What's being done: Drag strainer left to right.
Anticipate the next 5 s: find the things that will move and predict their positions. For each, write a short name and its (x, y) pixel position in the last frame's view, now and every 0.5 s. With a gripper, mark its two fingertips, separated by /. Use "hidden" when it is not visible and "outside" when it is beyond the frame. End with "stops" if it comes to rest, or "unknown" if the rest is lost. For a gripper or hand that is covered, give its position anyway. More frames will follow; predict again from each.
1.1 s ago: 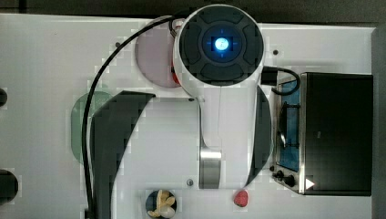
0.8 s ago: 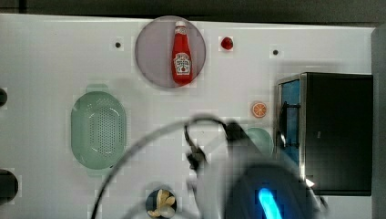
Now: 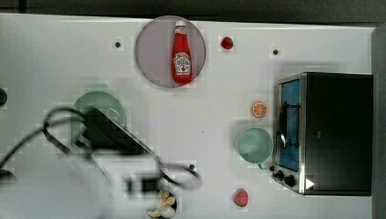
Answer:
green oval strainer: (98, 130) (98, 130) (98, 130) (98, 130) (98, 130) (99, 130) (108, 129) (129, 127) (156, 128) (174, 127) (187, 128)
gripper: (145, 163)/(111, 134) (94, 165)/(74, 142) (86, 163)/(77, 137) (94, 150)/(90, 125) (110, 144)/(109, 119) (116, 146)/(116, 122) (128, 143)/(129, 119) (147, 139)/(149, 114) (176, 141)/(178, 116) (189, 138)/(191, 113) (204, 140)/(204, 116)

